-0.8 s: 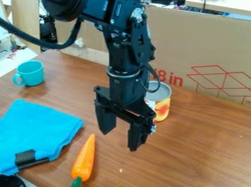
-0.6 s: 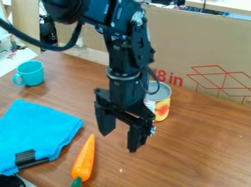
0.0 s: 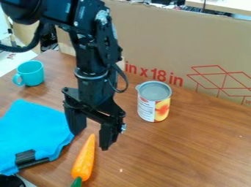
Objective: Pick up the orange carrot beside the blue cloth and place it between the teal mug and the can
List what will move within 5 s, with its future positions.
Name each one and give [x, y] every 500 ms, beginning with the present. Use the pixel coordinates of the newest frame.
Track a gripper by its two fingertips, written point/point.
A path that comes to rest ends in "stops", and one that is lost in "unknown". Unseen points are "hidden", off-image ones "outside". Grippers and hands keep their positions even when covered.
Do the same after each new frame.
orange toy carrot: [84, 163] [84, 163] [84, 163] [85, 160] [87, 124] [86, 93] [93, 86] [99, 85] [102, 85] [100, 87] [100, 87]
black robot gripper: [77, 135]/[104, 150] [72, 150]/[100, 162] [73, 159]/[100, 168] [82, 151]/[103, 158] [82, 115]/[101, 117] [78, 88]/[96, 85] [84, 85]/[99, 79] [90, 87]/[105, 80] [94, 88]/[108, 82] [91, 90]/[110, 82] [91, 84]/[113, 80]

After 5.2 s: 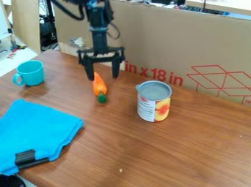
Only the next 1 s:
black robot gripper: [91, 80]/[115, 78] [79, 78]/[104, 79] [56, 69]/[76, 77]

